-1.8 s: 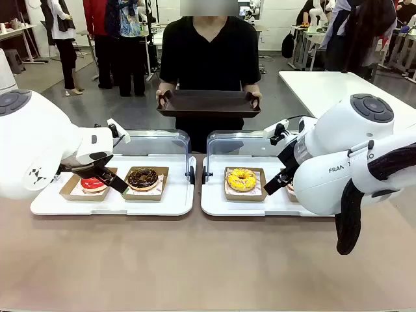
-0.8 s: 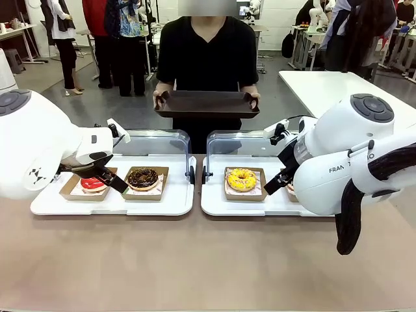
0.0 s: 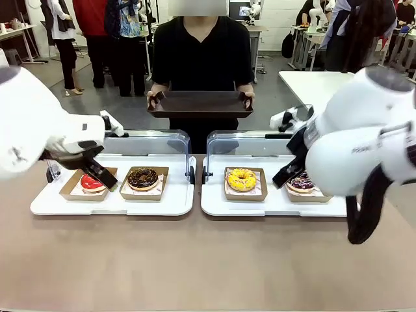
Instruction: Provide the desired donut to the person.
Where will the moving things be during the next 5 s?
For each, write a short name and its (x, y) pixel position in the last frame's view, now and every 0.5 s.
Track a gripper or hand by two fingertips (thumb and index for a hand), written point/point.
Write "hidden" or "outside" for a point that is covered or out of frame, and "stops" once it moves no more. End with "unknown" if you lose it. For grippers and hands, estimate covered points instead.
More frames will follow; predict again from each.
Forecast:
hand on the right: (248, 97)/(248, 106) (248, 96)/(248, 105) (249, 96)/(249, 105) (249, 96)/(249, 105) (249, 96)/(249, 105) (249, 96)/(249, 106) (248, 96)/(248, 106) (246, 96)/(246, 104) (245, 94)/(245, 103) (253, 90)/(258, 97) (277, 89)/(284, 96)
robot's left gripper: (118, 191)/(97, 176) (90, 146)/(67, 129) (83, 131)/(59, 114) (81, 129)/(64, 116) (36, 118)/(45, 109) outside outside outside outside outside outside
robot's right gripper: (298, 172)/(275, 187) (322, 124)/(296, 140) (328, 111)/(300, 128) (326, 111)/(303, 125) (338, 104)/(333, 109) (384, 100)/(388, 103) (415, 109)/outside outside stops

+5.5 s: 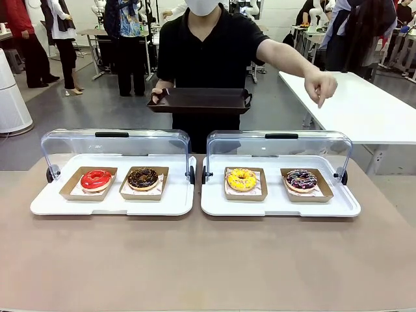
dark brown serving tray with handles: (200, 101) (202, 101) (196, 101) (193, 103) (190, 104) (193, 105) (198, 106) (202, 106) stops
hand on the left: (157, 93)/(155, 101) (161, 92)/(157, 101) (154, 94)/(151, 102) (151, 95)/(148, 104) (148, 96)/(145, 105) (150, 96)/(147, 105) (155, 97)/(152, 106) (158, 97)/(155, 106) stops
hand on the right: (315, 97)/(319, 107) (313, 101)/(317, 121) (309, 104)/(317, 124) (306, 103)/(313, 124) (302, 102)/(309, 124) (304, 101)/(311, 122) (306, 102)/(313, 122) (308, 103)/(314, 123) (308, 102)/(313, 123) (306, 101)/(312, 123) (304, 101)/(310, 122)
robot's right gripper: outside outside outside (358, 100)/(359, 117) (349, 124)/(353, 147) (346, 135)/(352, 159) (346, 135)/(352, 159) (334, 159)/(342, 185) (327, 180)/(335, 203) (323, 177)/(331, 197) (323, 178)/(330, 199)

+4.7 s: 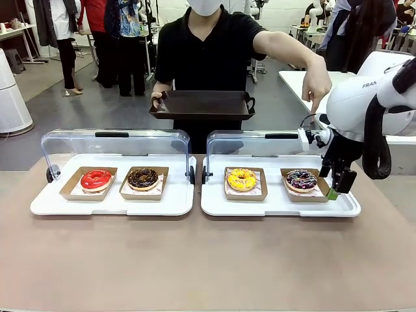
purple white-drizzled donut in cardboard box: (306, 184) (306, 184) (306, 184) (306, 184) (306, 184) (306, 184) (306, 184) (306, 184) (313, 182) (322, 179) (332, 177)
hand on the right: (306, 101)/(311, 122) (303, 101)/(309, 121) (303, 101)/(308, 122) (303, 101)/(308, 122) (304, 101)/(308, 123) (303, 101)/(308, 123) (303, 100)/(308, 122) (303, 100)/(308, 121) (290, 100)/(292, 121) (274, 101)/(272, 120) (257, 102)/(252, 120)
robot's right gripper: (323, 178)/(330, 198) (323, 178)/(330, 199) (321, 180)/(327, 201) (320, 183)/(326, 202) (320, 184)/(326, 203) (322, 187)/(328, 206) (323, 197)/(324, 202) (323, 199)/(324, 200) (323, 200)/(323, 201) (327, 199)/(327, 200) (354, 193)/(354, 193)

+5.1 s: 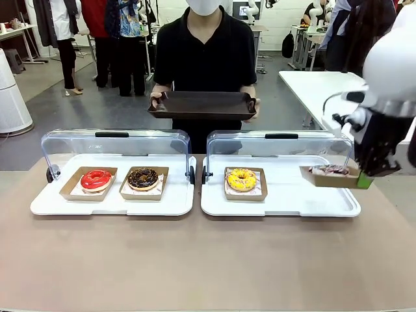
dark brown serving tray with handles: (202, 105) (203, 104) (203, 102) (203, 104) (202, 115) stops
purple white-drizzled donut in cardboard box: (333, 176) (356, 136) (362, 112) (361, 110) (361, 110) (361, 110) (355, 104) (306, 69) (258, 68) (240, 77) (240, 91)
hand on the left: (159, 96)/(155, 105) (160, 94)/(155, 104) (158, 92)/(153, 102) (152, 94)/(148, 105) (143, 102)/(138, 116) stops
hand on the right: (254, 102)/(248, 120) (254, 95)/(252, 106) (255, 92)/(254, 103) (259, 94)/(259, 106) (263, 102)/(268, 118) (263, 105)/(268, 121) (263, 107)/(268, 122) (265, 105)/(269, 120) stops
robot's right gripper: (359, 187)/(360, 188) (391, 141)/(392, 141) (394, 122)/(394, 122) (398, 118)/(398, 118) (398, 118)/(398, 118) (398, 118)/(398, 118) (394, 114)/(394, 114) (336, 71)/(336, 72) (276, 73)/(276, 73) (257, 83)/(257, 83) (252, 99)/(252, 99)

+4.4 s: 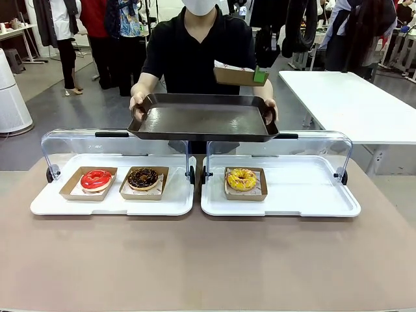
dark brown serving tray with handles: (203, 118) (203, 118) (203, 119) (203, 119) (202, 121) (200, 121) (199, 120) (199, 119) (199, 110) (200, 103) (202, 108)
purple white-drizzled donut in cardboard box: (240, 74) (240, 88) (240, 102) (240, 115) (240, 119) (239, 120) (238, 119) (238, 117) (235, 108) (233, 100) (230, 107)
hand on the left: (142, 102)/(139, 117) (142, 103)/(139, 118) (142, 103)/(139, 118) (141, 104)/(139, 119) (140, 106)/(137, 121) (139, 106)/(137, 121) (137, 106)/(135, 121) (137, 105)/(135, 120) (138, 97)/(137, 111) (146, 91)/(144, 102) (155, 97)/(153, 108)
hand on the right: (266, 103)/(269, 120) (267, 104)/(269, 120) (267, 105)/(269, 121) (267, 105)/(269, 121) (266, 106)/(269, 121) (265, 107)/(268, 122) (261, 105)/(267, 120) (261, 104)/(266, 119) (258, 96)/(263, 110) (254, 91)/(258, 102) (251, 98)/(252, 109)
robot's right gripper: (258, 80)/(258, 81) (251, 95)/(251, 96) (257, 114)/(257, 114) (257, 117)/(259, 123) (256, 115)/(260, 125) (256, 110)/(262, 125) (260, 103)/(267, 118) (334, 106)/(352, 124) (362, 132)/(381, 153) (354, 130)/(375, 151) (366, 113)/(389, 138)

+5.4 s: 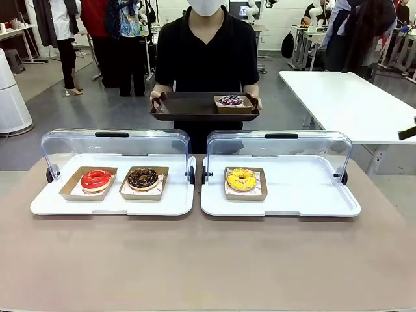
dark brown serving tray with handles: (205, 106) (204, 106) (203, 107) (202, 105) (199, 106) (197, 107) (196, 106) (192, 105) (187, 106) stops
purple white-drizzled donut in cardboard box: (233, 105) (233, 105) (231, 105) (229, 102) (228, 104) (226, 105) (225, 105) (221, 104) (217, 105) stops
hand on the left: (159, 96)/(156, 106) (164, 96)/(157, 105) (163, 97)/(155, 107) (161, 96)/(154, 106) (160, 97)/(153, 106) (160, 97)/(153, 107) (159, 96)/(152, 107) (155, 96)/(148, 106) (151, 96)/(144, 106) stops
hand on the right: (254, 97)/(255, 107) (253, 97)/(255, 107) (252, 97)/(254, 107) (254, 97)/(254, 107) (253, 78)/(252, 86) (251, 71)/(250, 82) (244, 109)/(245, 131) (242, 111)/(242, 134) (237, 109)/(239, 130) stops
robot's right gripper: (398, 136)/outside outside (415, 125)/outside outside outside outside outside outside (408, 128)/outside (329, 158)/(337, 181) (294, 173)/(297, 200)

